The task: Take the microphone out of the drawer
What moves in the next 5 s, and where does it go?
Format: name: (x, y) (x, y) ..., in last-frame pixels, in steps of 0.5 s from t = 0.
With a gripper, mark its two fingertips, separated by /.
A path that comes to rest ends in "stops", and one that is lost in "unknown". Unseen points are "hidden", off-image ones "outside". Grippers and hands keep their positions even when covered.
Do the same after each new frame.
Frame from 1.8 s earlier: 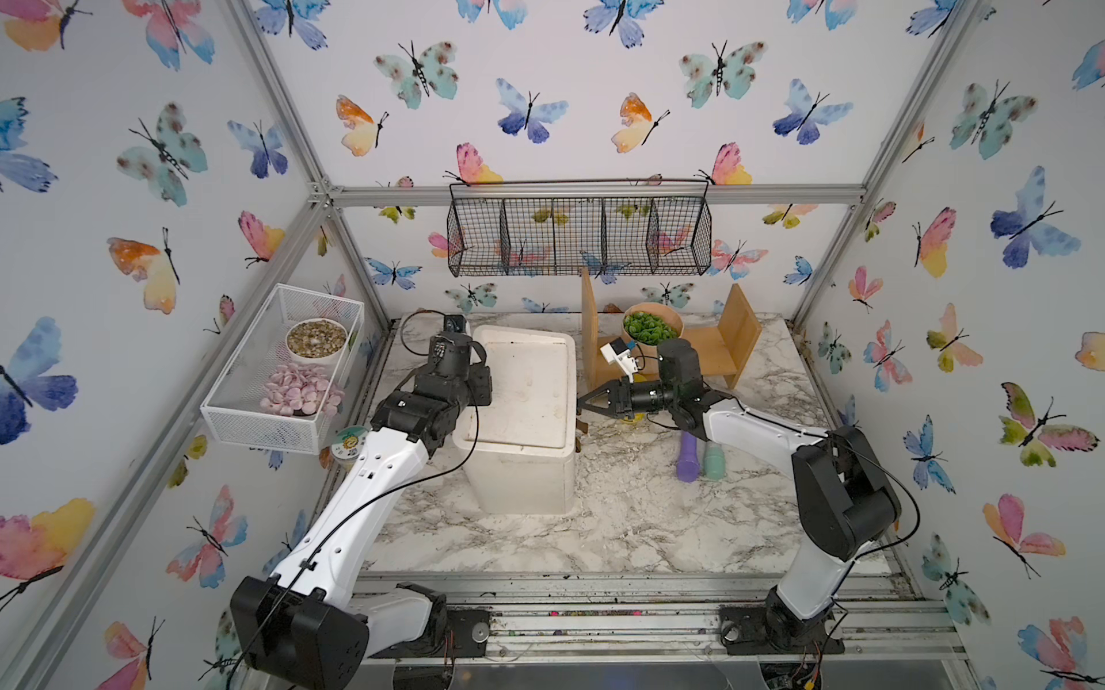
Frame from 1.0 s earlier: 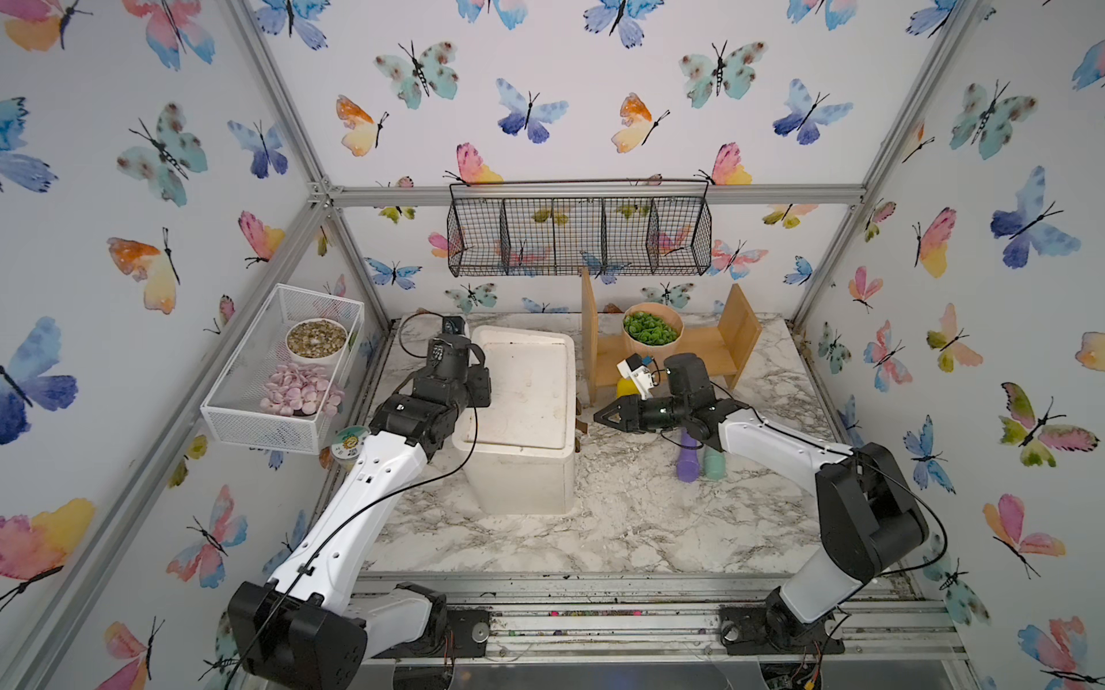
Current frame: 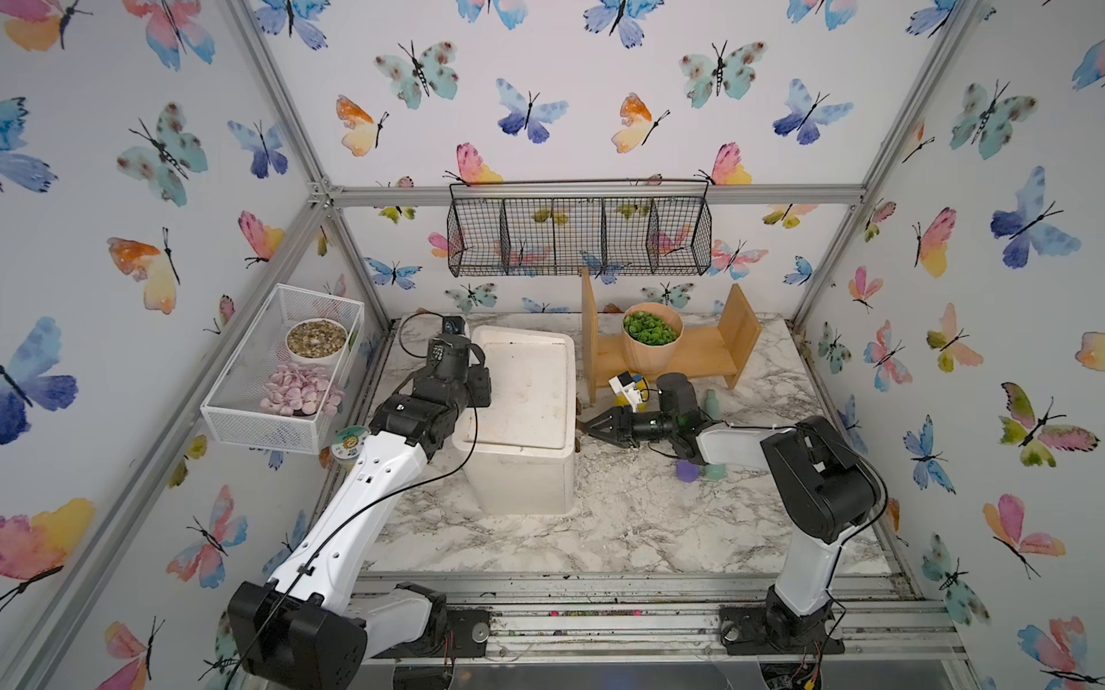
white upper drawer: (530, 424) (530, 424) (530, 424) (544, 424) (566, 424) (584, 424) (589, 424) stops
glittery silver microphone: hidden hidden hidden (577, 419) (586, 422) (595, 424) stops
right gripper: (578, 423)/(580, 431) (577, 421)/(578, 430) (579, 424)/(580, 428) (598, 420)/(598, 424) (622, 417)/(622, 421) (641, 415)/(641, 418) (646, 418)/(646, 423) (652, 416)/(654, 426) (663, 390)/(668, 398) (663, 354)/(668, 361) (622, 387)/(628, 395)

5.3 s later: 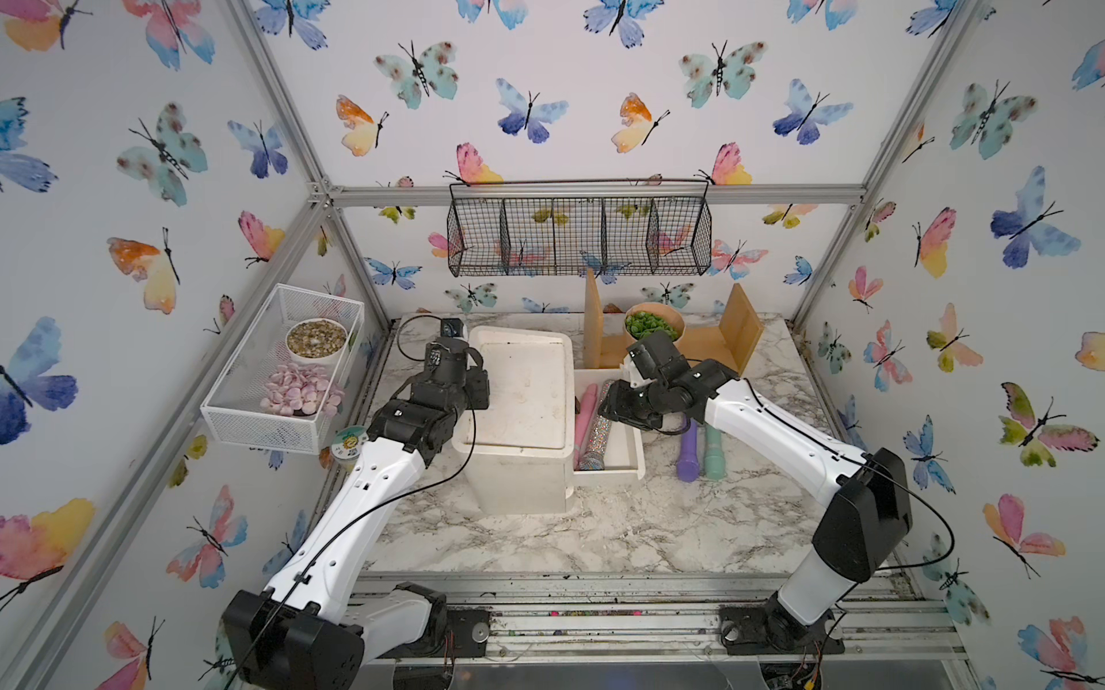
glittery silver microphone: (601, 424) (601, 424) (601, 424) (601, 424) (601, 422) (600, 407) (615, 376) (646, 336) (698, 356) (741, 401) (741, 420)
right gripper: (597, 407)/(604, 416) (592, 418)/(604, 424) (589, 425)/(605, 430) (590, 425)/(605, 430) (591, 424)/(606, 427) (591, 409)/(607, 411) (605, 381)/(623, 383) (635, 348)/(654, 350) (686, 371)/(705, 373) (728, 410)/(746, 412) (731, 422)/(748, 425)

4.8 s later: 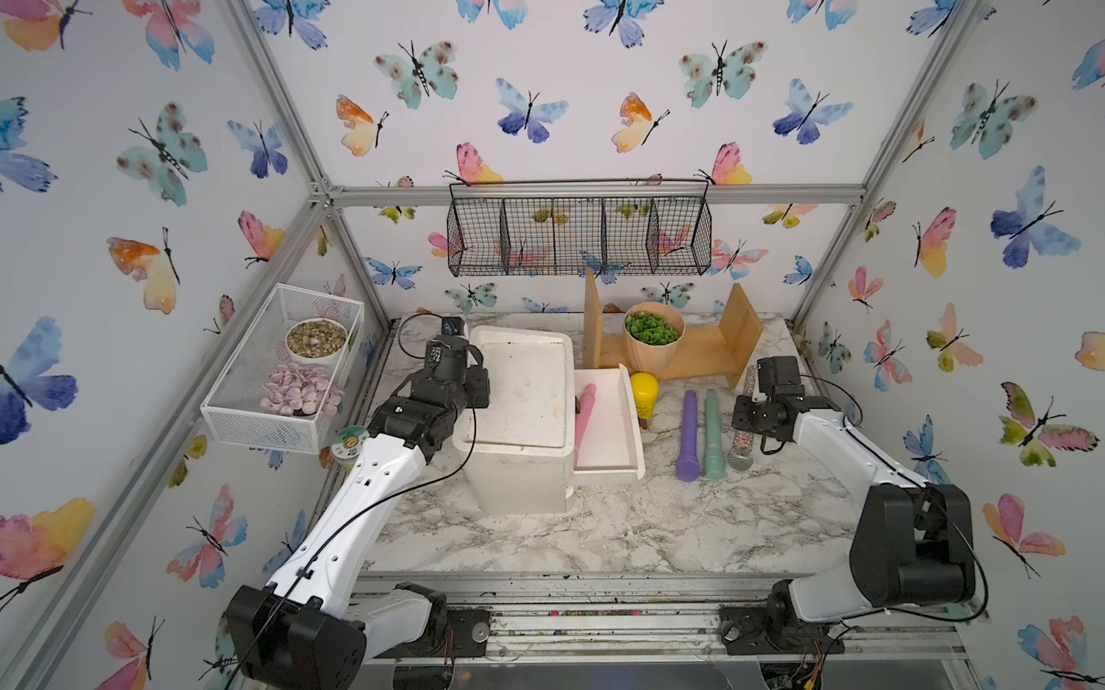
glittery silver microphone: (746, 417) (734, 424) (724, 427) (715, 428) stops
purple microphone: (687, 436) (687, 436) (681, 435) (668, 433) stops
mint green microphone: (713, 435) (708, 435) (702, 433) (687, 431) stops
right gripper: (735, 421)/(753, 424) (725, 423)/(741, 426) (714, 423)/(731, 428) (704, 424)/(723, 430) (704, 402)/(721, 410) (689, 379)/(702, 390) (643, 383)/(655, 395) (594, 407)/(608, 419) (584, 416)/(597, 426) stops

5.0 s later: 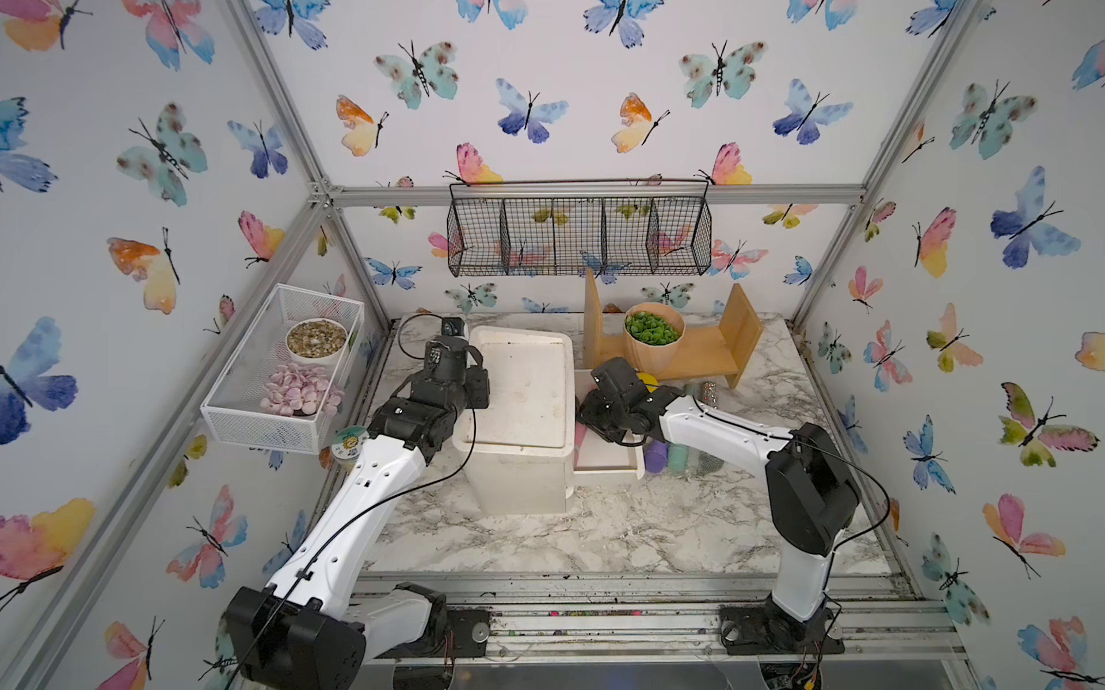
pink microphone: (582, 424) (584, 426) (586, 424) (598, 412) (603, 380) (620, 369) (678, 374) (737, 397) (750, 417) (734, 430) (723, 435)
right gripper: (577, 417)/(591, 426) (578, 419)/(591, 426) (579, 413)/(593, 420) (591, 403)/(606, 408) (594, 373)/(611, 375) (610, 364)/(627, 366) (668, 370)/(686, 372) (726, 391)/(745, 395) (740, 409)/(758, 414) (725, 419)/(743, 423) (714, 420)/(732, 427)

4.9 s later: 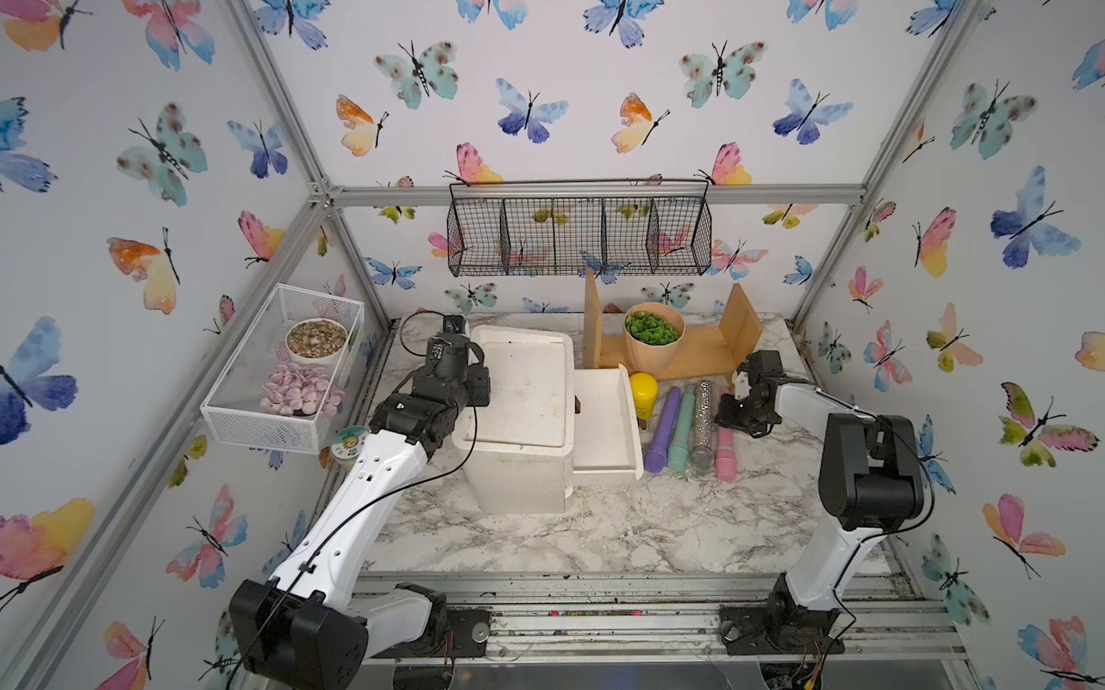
white upper drawer: (594, 424) (594, 424) (594, 424) (594, 424) (594, 424) (590, 424) (569, 424) (542, 424) (530, 424) stops
right gripper: (716, 421)/(734, 426) (708, 419)/(727, 428) (711, 397)/(725, 405) (692, 403)/(700, 411) (668, 410)/(672, 416) (640, 414)/(642, 419) (615, 413)/(616, 418) (588, 412)/(589, 417) (577, 412)/(578, 417) (585, 431)/(587, 436) (587, 445)/(592, 450)

